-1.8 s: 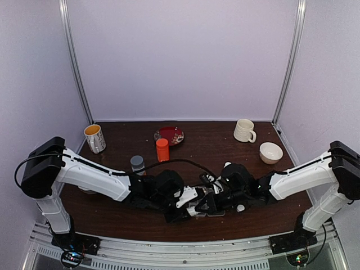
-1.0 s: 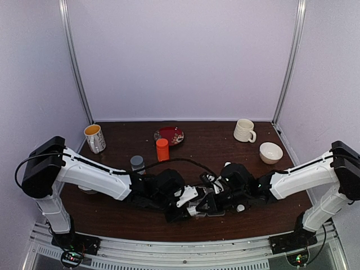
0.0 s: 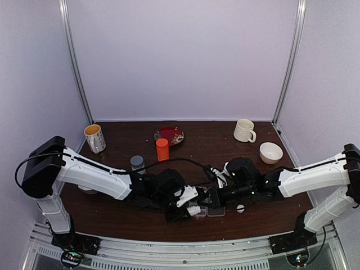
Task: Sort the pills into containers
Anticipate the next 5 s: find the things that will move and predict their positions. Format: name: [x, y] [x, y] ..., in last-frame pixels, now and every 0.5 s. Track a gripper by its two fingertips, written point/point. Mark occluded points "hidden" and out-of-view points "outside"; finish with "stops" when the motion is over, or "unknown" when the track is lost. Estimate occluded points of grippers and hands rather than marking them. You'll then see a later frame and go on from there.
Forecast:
robot's right gripper: [198, 203]/[198, 203] [198, 208]/[198, 208] [195, 208]/[195, 208] [196, 205]/[196, 205] [196, 207]/[196, 207] [197, 209]/[197, 209] [199, 206]/[199, 206] [197, 209]/[197, 209] [196, 210]/[196, 210] [197, 207]/[197, 207] [197, 207]/[197, 207]

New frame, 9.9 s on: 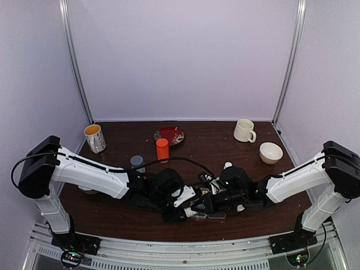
white pill bottle: [187, 213] [187, 212] [186, 213] [186, 212] [187, 196] [169, 173] [156, 164] [171, 170] [186, 175] [191, 180] [193, 186]
white bottle cap: [240, 209] [240, 209] [240, 209] [240, 209] hidden hidden hidden [229, 175] [222, 175] [210, 177] [204, 180]
robot's left gripper: [182, 212]/[185, 218] [183, 212]/[186, 218] [182, 212]/[185, 219] [182, 211]/[185, 217] [183, 195]/[187, 203] [166, 172]/[170, 180] [154, 164]/[158, 172] [166, 173]/[169, 182] [187, 175]/[188, 186] [191, 182]/[191, 192] [192, 186]/[192, 196]
robot's right gripper: [192, 208]/[192, 208] [196, 203]/[196, 203] [221, 201]/[229, 198] [239, 207]/[249, 203] [238, 209]/[247, 204] [237, 209]/[244, 205] [237, 209]/[242, 206] [232, 190]/[237, 187] [224, 178]/[223, 171] [211, 178]/[210, 170] [203, 185]/[202, 176]

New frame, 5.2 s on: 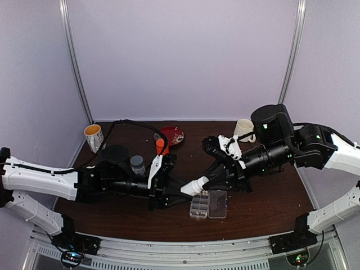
white pill bottle: [192, 188] [197, 192] [201, 197] [200, 199] [199, 194] [203, 192] [206, 192] [201, 185] [201, 175] stops
white bottle cap: [204, 182] [208, 187] [211, 192] [211, 194] [209, 190] [213, 189] [216, 189] [211, 183] [210, 173] stops
robot's left gripper: [191, 188]/[191, 198] [192, 191]/[191, 201] [200, 197]/[198, 206] [199, 198]/[198, 207] [196, 191]/[196, 201] [201, 188]/[201, 198] [207, 194]/[206, 203] [198, 183]/[199, 193] [197, 170]/[199, 181] stops
robot's right gripper: [204, 186]/[203, 178] [204, 191]/[202, 182] [213, 198]/[209, 188] [211, 200]/[208, 190] [207, 194]/[206, 185] [213, 191]/[212, 182] [218, 197]/[216, 187] [209, 187]/[210, 179] [209, 171]/[213, 171] [211, 168]/[215, 171] [228, 147]/[242, 148]

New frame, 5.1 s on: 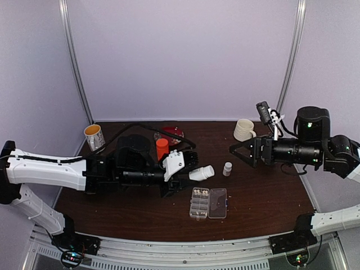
white pill bottle: [201, 174] [200, 173] [200, 176] [200, 178] [201, 180] [201, 181] [201, 182] [201, 182] [202, 185] [205, 190] [205, 192]
white bottle cap: [209, 171] [209, 170] [209, 173] [209, 175] [210, 177] [210, 178] [210, 178] [210, 179] [211, 182] [215, 186] [214, 188]
robot's left gripper: [196, 172]/[198, 182] [197, 172]/[199, 182] [197, 175]/[199, 185] [197, 178]/[198, 188] [198, 180]/[198, 190] [198, 181]/[199, 191] [198, 181]/[199, 191] [198, 181]/[199, 192] [199, 184]/[199, 194] [204, 191]/[202, 200] [204, 195]/[202, 203]
robot's right gripper: [231, 148]/[245, 144] [234, 168]/[241, 145] [232, 177]/[234, 149] [231, 184]/[229, 157] [222, 185]/[218, 164] [218, 187]/[214, 167] [212, 187]/[208, 171] [212, 185]/[209, 174] [212, 186]/[209, 176] [217, 190]/[212, 180] [215, 194]/[210, 185]

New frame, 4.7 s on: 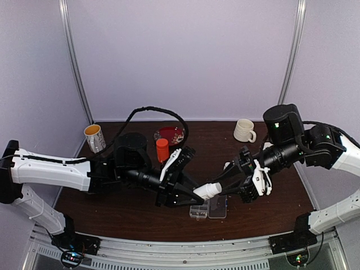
white pill bottle: [206, 192] [203, 190] [200, 175] [202, 171] [205, 168] [207, 171] [208, 174] [208, 177] [208, 178] [206, 180] [203, 183]
white bottle cap: [217, 188] [212, 186] [209, 171] [211, 168] [213, 165] [215, 168] [217, 170] [217, 174] [217, 175] [215, 177] [212, 179]
robot's left gripper: [205, 193]/[203, 202] [201, 192]/[200, 200] [193, 171]/[194, 181] [196, 168]/[197, 178] [202, 164]/[203, 174] [205, 170]/[206, 181] [206, 175]/[206, 185] [206, 177]/[206, 187] stops
robot's right gripper: [217, 192]/[212, 183] [213, 192]/[208, 182] [203, 174]/[206, 168] [205, 168]/[210, 172] [203, 157]/[217, 170] [227, 195]/[227, 173] [222, 180]/[218, 161] [221, 182]/[215, 165] [220, 183]/[214, 167] [218, 181]/[214, 169] [216, 180]/[213, 171]

